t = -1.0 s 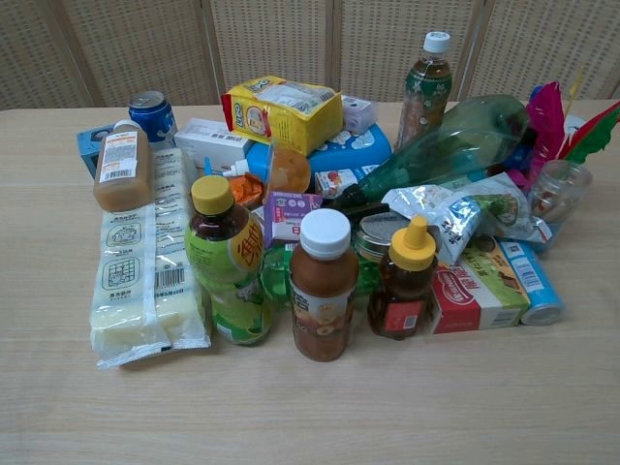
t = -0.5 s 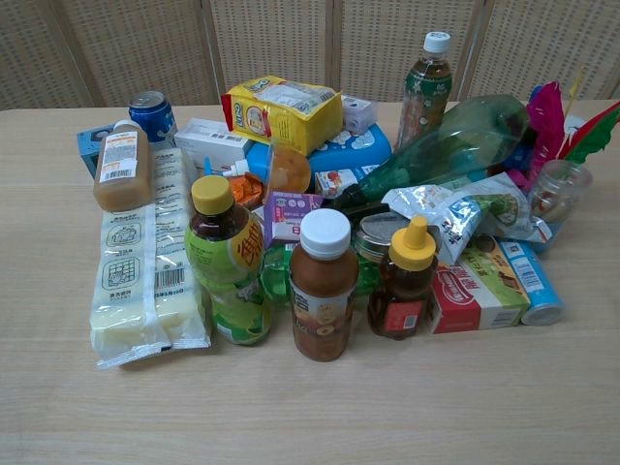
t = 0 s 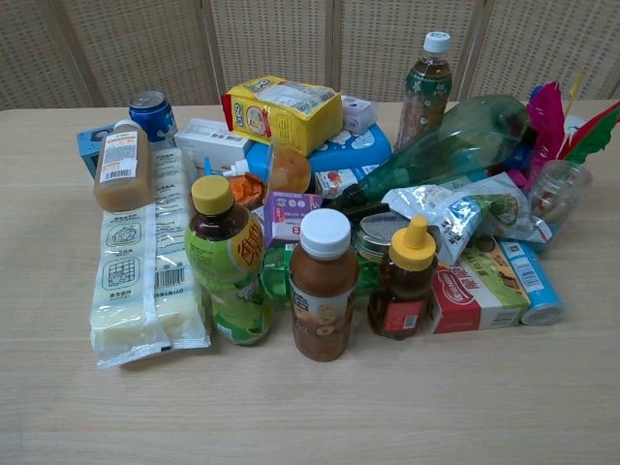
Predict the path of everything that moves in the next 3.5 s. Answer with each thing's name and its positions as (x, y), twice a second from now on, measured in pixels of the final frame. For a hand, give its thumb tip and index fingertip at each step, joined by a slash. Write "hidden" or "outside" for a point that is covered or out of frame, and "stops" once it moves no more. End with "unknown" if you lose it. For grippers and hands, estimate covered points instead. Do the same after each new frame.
tan juice bottle with white cap and barcode label: (124, 168) (124, 168) (146, 162) (148, 162) (157, 160) (143, 147) (104, 78) (60, 12)
five-fingered robot hand: outside (64, 184)/(112, 108) (132, 180)/(179, 104) (139, 186)/(182, 109) (153, 187)/(186, 134) (158, 173)/(174, 128) (125, 102)/(138, 61) (88, 32)/(100, 0)

